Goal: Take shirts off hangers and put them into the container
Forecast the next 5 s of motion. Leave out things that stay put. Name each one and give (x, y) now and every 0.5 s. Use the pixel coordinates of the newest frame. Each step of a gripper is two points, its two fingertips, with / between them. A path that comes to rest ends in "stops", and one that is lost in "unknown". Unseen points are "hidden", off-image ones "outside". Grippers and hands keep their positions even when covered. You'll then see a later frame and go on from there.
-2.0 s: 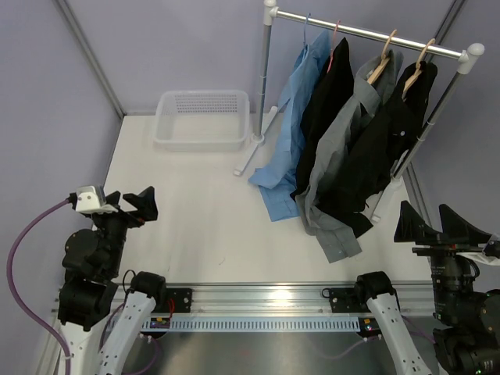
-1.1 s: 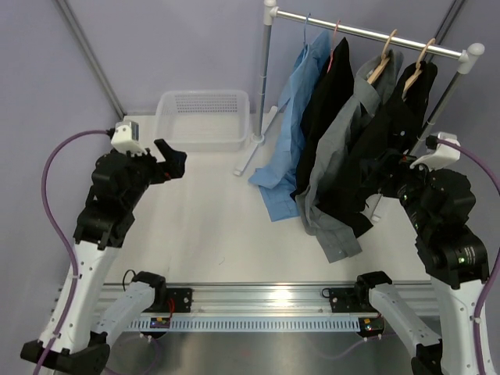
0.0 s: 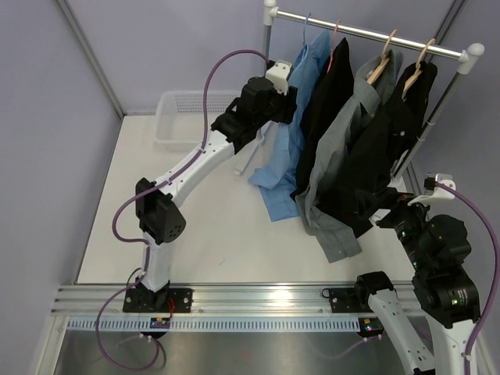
light blue shirt: (289, 137) (281, 141) (272, 147) (254, 156) (208, 179) (217, 216) (219, 225) (220, 225) (220, 224) (232, 215) (233, 214)
blue wire hanger: (305, 63) (291, 74) (273, 88) (243, 100) (186, 109) (237, 153) (252, 165) (252, 166) (252, 164) (261, 155) (262, 153)
robot's left gripper: (280, 100)/(295, 106) (289, 98)/(289, 98) (273, 87)/(274, 88) (224, 153)/(224, 153) (164, 157)/(164, 157) (217, 192)/(218, 192) (225, 196)/(225, 196) (224, 196)/(225, 196) (210, 183)/(229, 200) (190, 179)/(214, 193) (201, 184)/(213, 189)
robot's right gripper: (358, 189)/(387, 191) (358, 191)/(388, 193) (360, 195)/(389, 198) (362, 196)/(392, 200) (351, 183)/(381, 181) (308, 157)/(334, 151) (248, 154)/(271, 141) (238, 150)/(252, 142) (252, 141)/(252, 141) (270, 126)/(270, 126) (274, 124)/(274, 124)

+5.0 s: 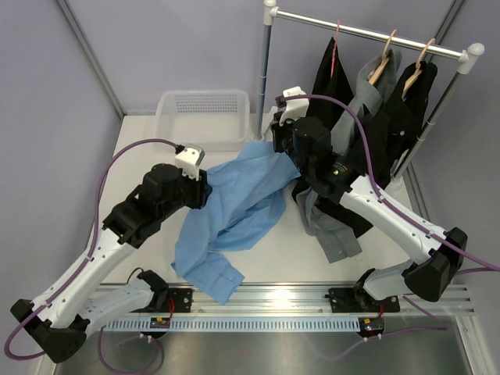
light blue shirt: (233, 214) (231, 212) (235, 204) (246, 194) (246, 201) (235, 220) (235, 220) (235, 220) (236, 218) stops
blue wire hanger: (262, 153) (261, 151) (258, 142) (254, 132) (244, 148) (236, 177) (232, 180) (233, 177) (231, 170) (224, 165) (221, 158)
robot's left gripper: (202, 185)/(211, 188) (192, 186)/(192, 186) (181, 195)/(181, 195) (187, 203)/(187, 203) (168, 196)/(195, 206) (170, 190)/(197, 204) (194, 195)/(209, 203) (199, 201)/(203, 204) (200, 206)/(201, 206) (191, 203)/(191, 203) (184, 207)/(185, 207)
robot's right gripper: (274, 124)/(274, 124) (277, 123)/(277, 123) (283, 110)/(284, 110) (287, 99)/(287, 99) (257, 123)/(257, 123) (236, 146)/(237, 146) (231, 149)/(231, 149) (233, 146)/(233, 146) (233, 144)/(233, 144) (237, 164)/(259, 149) (255, 158)/(267, 155)

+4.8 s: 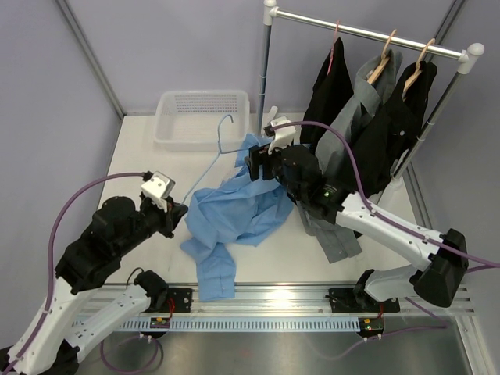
light blue shirt: (237, 215) (238, 214) (240, 213) (241, 213) (241, 213) (241, 213) (241, 213) (241, 213) (243, 213) (246, 213) (234, 201)
blue wire hanger: (220, 164) (222, 147) (223, 131) (261, 88) (289, 61) (295, 59) (297, 66) (298, 69) stops
robot's left gripper: (187, 207)/(187, 207) (176, 208)/(176, 208) (181, 187)/(181, 187) (232, 128)/(232, 128) (260, 99)/(260, 99) (266, 96)/(266, 97) (243, 96)/(270, 107) (199, 151)/(227, 162) (214, 201)/(239, 204) (236, 210)/(259, 209) (237, 211)/(238, 211)
robot's right gripper: (247, 158)/(268, 149) (280, 161)/(280, 161) (276, 198)/(276, 198) (259, 213)/(275, 208) (270, 207)/(294, 199) (277, 209)/(301, 200) (280, 210)/(304, 201) (299, 206)/(324, 197) (304, 207)/(330, 198) (307, 208)/(333, 200) (307, 210)/(334, 202)

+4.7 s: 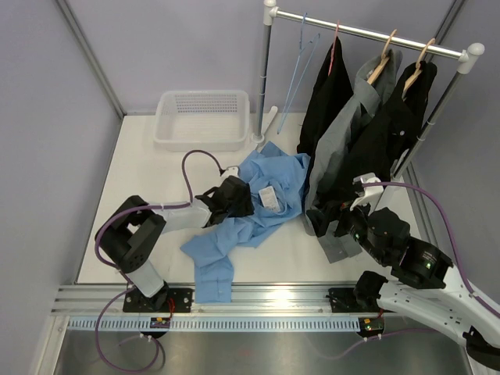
light blue shirt: (248, 213) (222, 191) (197, 169) (198, 156) (207, 145) (214, 138) stops
robot's left gripper: (239, 210)/(253, 208) (212, 199)/(213, 198) (157, 129)/(158, 129) (152, 33)/(153, 33) (171, 33)/(172, 33) (192, 108)/(193, 108) (187, 121)/(200, 117) (158, 88)/(184, 77) (164, 186)/(185, 172) (169, 198)/(189, 185) (175, 191)/(188, 183)
robot's right gripper: (308, 210)/(334, 202) (307, 210)/(334, 202) (311, 203)/(338, 193) (309, 197)/(338, 186) (310, 195)/(339, 184) (304, 196)/(333, 185) (302, 198)/(331, 186) (307, 199)/(336, 188) (322, 203)/(350, 193) stops

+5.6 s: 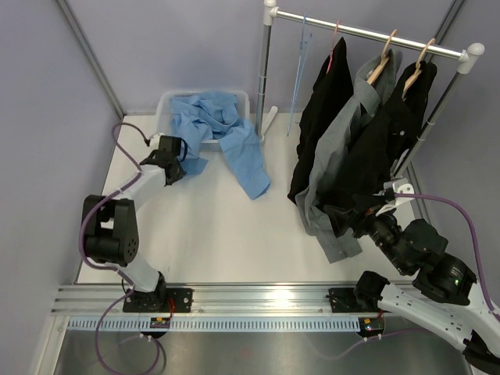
light blue shirt: (214, 137) (220, 132) (222, 134) (222, 134) (222, 134) (222, 134) (222, 134) (222, 134) (220, 132) (209, 119) (207, 118)
robot's left gripper: (174, 176)/(174, 176) (171, 88)/(171, 88) (194, 116)/(194, 116) (192, 124)/(201, 121) (176, 95)/(196, 88) (204, 130)/(230, 126) (243, 174)/(269, 176) (251, 176)/(274, 174) (257, 181)/(258, 181) (220, 125)/(220, 125) (186, 86)/(186, 86)

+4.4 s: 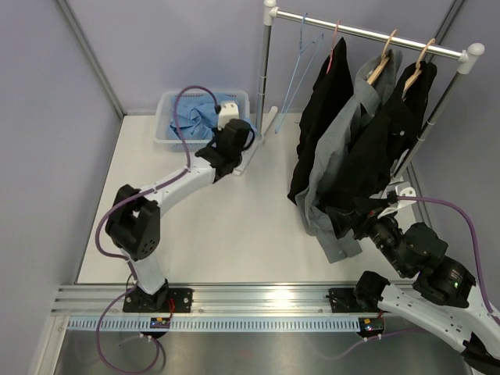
black shirt: (320, 117) (320, 117) (320, 117) (320, 117) (320, 117) (320, 117) (320, 118) (324, 126) (328, 136) (324, 164) (313, 182)
pink wire hanger: (330, 70) (330, 70) (330, 70) (330, 70) (330, 70) (330, 70) (331, 70) (342, 72) (350, 78) (334, 127) (301, 166)
robot's left gripper: (227, 139)/(227, 139) (187, 83)/(187, 83) (183, 123)/(184, 123) (165, 117)/(189, 110) (116, 90)/(150, 82) (150, 191)/(178, 187) stops
robot's right gripper: (327, 206)/(354, 197) (325, 207)/(351, 197) (319, 204)/(347, 194) (327, 198)/(355, 188) (310, 131)/(347, 128) (304, 76)/(336, 83) (308, 105)/(319, 108) (335, 93)/(336, 94) (341, 118)/(342, 118) (335, 170)/(336, 170) (312, 207)/(313, 206)

